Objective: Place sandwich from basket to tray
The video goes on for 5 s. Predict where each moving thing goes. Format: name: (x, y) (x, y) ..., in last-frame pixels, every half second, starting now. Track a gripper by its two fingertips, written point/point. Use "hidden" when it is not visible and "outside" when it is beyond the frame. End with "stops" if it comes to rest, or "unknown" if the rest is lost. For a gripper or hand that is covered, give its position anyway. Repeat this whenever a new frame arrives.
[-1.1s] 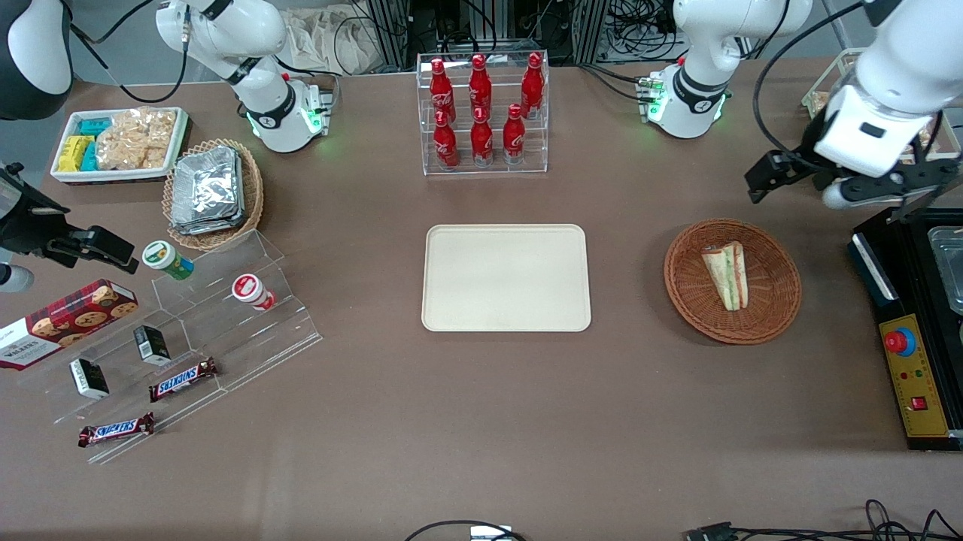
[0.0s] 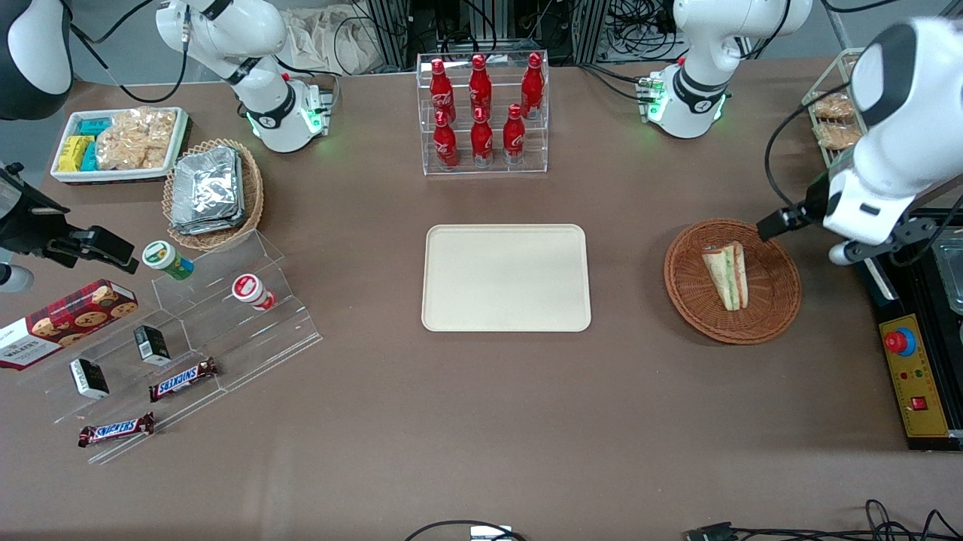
wrapped triangular sandwich: (727, 275) (727, 275) (727, 275) (727, 276) (736, 267) (737, 246) (716, 227) (665, 218) (600, 242) (576, 272) (571, 284)
gripper: (763, 237)/(810, 219) (724, 255)/(763, 240) (711, 270)/(748, 258) (712, 272)/(744, 262) (725, 266)/(735, 262) (802, 209)/(811, 206) (829, 183)/(841, 180) (643, 186)/(657, 184) (592, 216)/(605, 214) (574, 256)/(584, 256) (567, 274)/(577, 273)

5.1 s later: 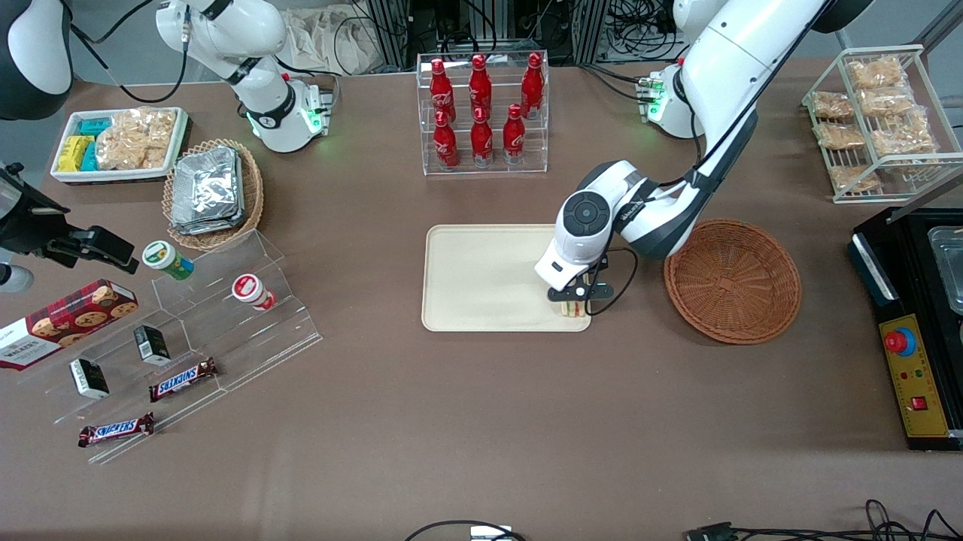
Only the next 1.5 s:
gripper: (566, 274)/(576, 274) (559, 277)/(580, 274) (572, 276)/(615, 269) (726, 245)/(784, 239)

